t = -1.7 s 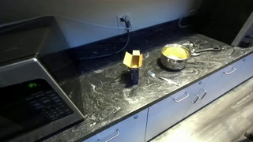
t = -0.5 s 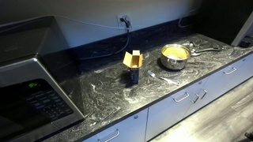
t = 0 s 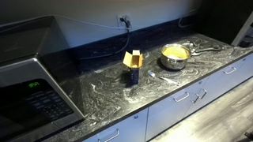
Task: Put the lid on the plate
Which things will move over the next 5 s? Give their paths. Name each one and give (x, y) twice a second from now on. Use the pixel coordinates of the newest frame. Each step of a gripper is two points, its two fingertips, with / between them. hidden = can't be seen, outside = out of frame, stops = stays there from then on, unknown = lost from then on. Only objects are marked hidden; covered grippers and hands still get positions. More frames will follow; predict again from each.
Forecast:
gripper: outside (251, 8)/(232, 14) (245, 9)/(227, 15) (239, 14)/(221, 18) (219, 23)/(204, 26) (207, 31)/(193, 33) (202, 36)/(189, 37) (199, 40)/(186, 41) (199, 44)/(188, 45) (195, 45)/(192, 45) (195, 43)/(193, 43)

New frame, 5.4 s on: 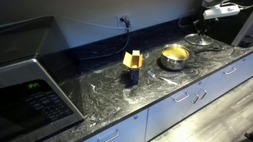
glass pot lid with black handle: (198, 39) (202, 34) (195, 38) (187, 42) (179, 46) (177, 49) (176, 50) stops
gripper: (202, 34)/(199, 34) (206, 27)/(203, 27) (194, 33)/(191, 34) (187, 39)/(185, 39) (183, 40)/(181, 41) (180, 43)/(178, 43) (179, 45)/(177, 46) (178, 46)/(177, 47) (178, 46)/(176, 47) (180, 44)/(175, 48) (186, 34)/(175, 40)

